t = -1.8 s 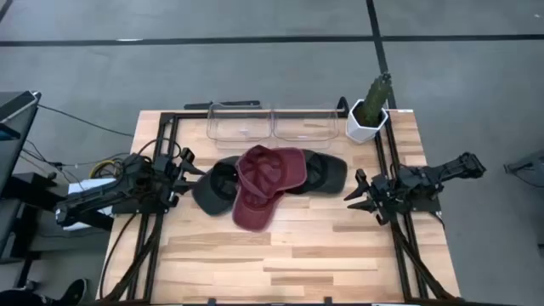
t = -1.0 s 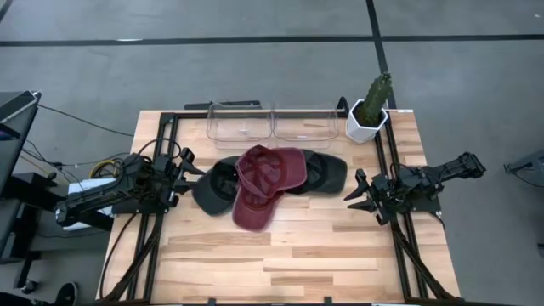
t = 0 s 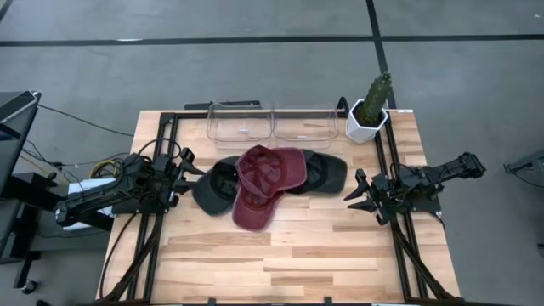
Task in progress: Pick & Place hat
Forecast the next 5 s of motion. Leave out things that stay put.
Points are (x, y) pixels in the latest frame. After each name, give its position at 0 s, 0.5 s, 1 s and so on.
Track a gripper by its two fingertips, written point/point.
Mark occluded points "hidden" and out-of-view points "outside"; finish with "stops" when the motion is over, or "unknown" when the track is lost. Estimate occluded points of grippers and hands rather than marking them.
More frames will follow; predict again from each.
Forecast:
robot's left gripper: (205, 174)/(202, 183) (205, 174)/(202, 183) (205, 174)/(202, 183) (205, 174)/(202, 183) (205, 174)/(202, 183) (206, 175)/(202, 184) (214, 177)/(209, 185) (244, 183)/(240, 191) (245, 215)/(239, 224) (241, 222)/(235, 231) (240, 221)/(234, 230)
robot's right gripper: (347, 207)/(344, 201) (347, 207)/(344, 201) (347, 207)/(344, 201) (347, 207)/(344, 201) (347, 207)/(344, 201) (347, 206)/(344, 199) (359, 202)/(355, 195) (351, 196)/(349, 189) (337, 200)/(336, 193) (329, 181)/(330, 175) (337, 166)/(340, 160)

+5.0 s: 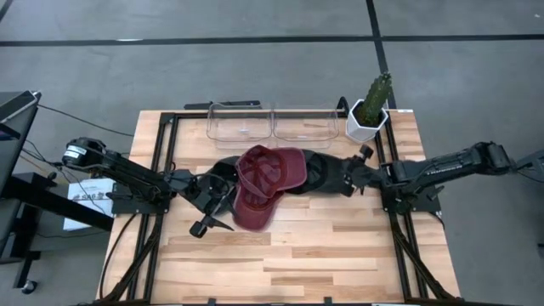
black baseball cap: (314, 173) (314, 173) (314, 173) (310, 176) (309, 177) (310, 178) (312, 174) (315, 164) (326, 149) (343, 159) (321, 166)
robot's left gripper: (240, 221)/(234, 230) (246, 211)/(240, 220) (246, 210)/(240, 220) (245, 210)/(240, 220) (245, 210)/(240, 219) (245, 210)/(240, 219) (245, 209)/(239, 219) (245, 210)/(239, 219) (245, 210)/(239, 220) (247, 204)/(243, 214) (248, 201)/(244, 211)
robot's right gripper: (337, 166)/(340, 160) (336, 165)/(339, 160) (338, 162)/(341, 157) (332, 174)/(334, 169) (334, 176)/(336, 172) (333, 178)/(333, 178) (338, 172)/(338, 172) (342, 164)/(342, 164) (358, 152)/(358, 151) (368, 165)/(368, 164) (340, 171)/(340, 171)

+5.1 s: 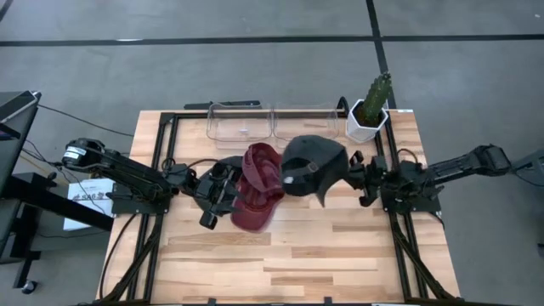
black baseball cap: (314, 167) (302, 176) (290, 186) (287, 187) (286, 178) (286, 174) (287, 169) stops
robot's left gripper: (248, 201)/(244, 211) (251, 189)/(249, 199) (267, 188)/(266, 198) (261, 172)/(261, 183) (272, 165)/(274, 175) (256, 158)/(261, 166) (256, 160)/(259, 168) (260, 154)/(262, 165) (285, 141)/(290, 150) (280, 123)/(286, 130) (269, 117)/(274, 123)
robot's right gripper: (335, 172)/(335, 172) (324, 177)/(324, 177) (315, 185)/(315, 185) (313, 187)/(313, 187) (311, 180)/(311, 179) (310, 175)/(310, 175) (311, 171)/(311, 171) (311, 171)/(311, 171) (311, 170)/(311, 169) (311, 173)/(311, 173) (313, 179)/(313, 179)

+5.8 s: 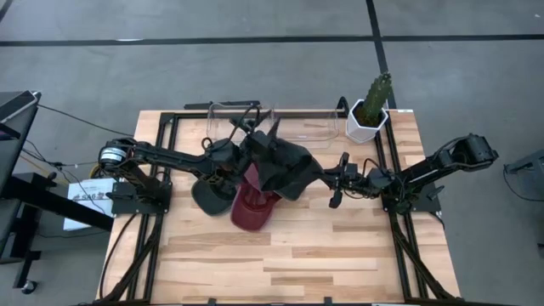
black baseball cap: (287, 168) (287, 169) (285, 171) (282, 173) (280, 172) (280, 173) (279, 174) (278, 175) (277, 176) (279, 182) (290, 183)
robot's left gripper: (272, 111)/(280, 118) (277, 123)/(284, 131) (280, 116)/(287, 124) (274, 103)/(282, 109) (265, 95)/(274, 102) (264, 117)/(273, 126) (268, 133)/(273, 140) (259, 124)/(264, 131) (245, 113)/(254, 120) (234, 132)/(243, 137) (255, 161)/(262, 169)
robot's right gripper: (314, 172)/(314, 172) (314, 171)/(314, 171) (309, 177)/(309, 176) (306, 178)/(306, 178) (307, 177)/(307, 177) (307, 177)/(307, 177) (307, 177)/(307, 177) (307, 177)/(307, 177) (307, 177)/(307, 176) (310, 181)/(310, 181) (326, 177)/(326, 177)

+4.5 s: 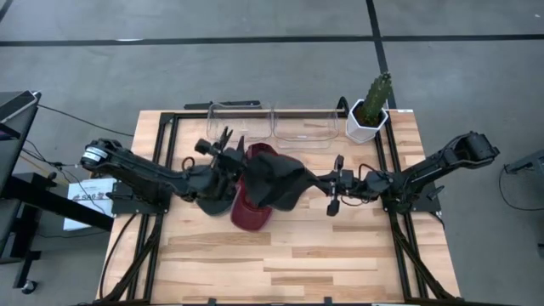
black baseball cap: (278, 181) (289, 184) (298, 169) (313, 144) (326, 153) (319, 182) (311, 187) (311, 184) (306, 186) (305, 184) (303, 181)
robot's left gripper: (234, 130)/(243, 135) (253, 159)/(260, 167) (262, 166)/(269, 174) (257, 164)/(264, 172) (255, 164)/(262, 171) (265, 167)/(271, 175) (266, 148)/(272, 157) (264, 143)/(271, 151) (272, 144)/(278, 151) (279, 133)/(285, 141) (273, 110)/(281, 118)
robot's right gripper: (309, 180)/(309, 180) (326, 177)/(326, 176) (335, 160)/(335, 160) (330, 158)/(330, 158) (342, 168)/(342, 168) (339, 183)/(339, 183) (332, 183)/(332, 183) (333, 180)/(333, 180) (331, 181)/(331, 181) (329, 179)/(329, 179) (327, 178)/(327, 178)

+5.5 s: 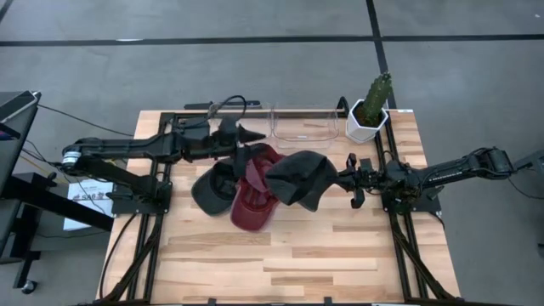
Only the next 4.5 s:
robot's left gripper: (266, 137)/(268, 146) (272, 154)/(273, 163) (276, 164)/(277, 172) (276, 166)/(276, 174) (275, 164)/(276, 172) (275, 165)/(275, 173) (276, 165)/(276, 173) (276, 162)/(277, 169) (280, 160)/(280, 160) (282, 156)/(282, 156)

